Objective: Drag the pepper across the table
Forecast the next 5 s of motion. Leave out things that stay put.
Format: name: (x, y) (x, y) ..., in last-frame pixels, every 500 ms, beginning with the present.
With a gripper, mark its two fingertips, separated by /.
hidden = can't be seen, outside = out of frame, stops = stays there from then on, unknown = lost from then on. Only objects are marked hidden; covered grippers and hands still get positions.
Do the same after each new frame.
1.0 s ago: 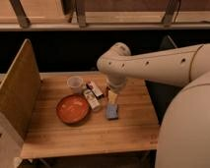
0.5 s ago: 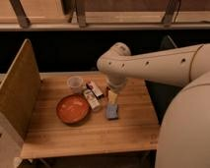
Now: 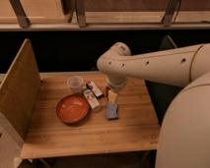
robot's right gripper: (125, 86)/(114, 106) (125, 86)/(114, 106) (126, 85)/(113, 104) (129, 74)/(110, 87) (130, 72)/(109, 84) (127, 73)/(107, 79) (124, 80)/(104, 86) (125, 85)/(105, 90) (128, 88)/(109, 93) (126, 91)/(109, 96) (123, 90)/(106, 96)

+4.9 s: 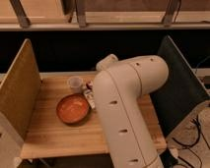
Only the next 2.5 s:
robot's right gripper: (122, 90)/(105, 96) (124, 94)/(109, 99) (116, 96)/(110, 98) (113, 97)/(112, 98) (125, 94)/(124, 95) (135, 93)/(134, 93)

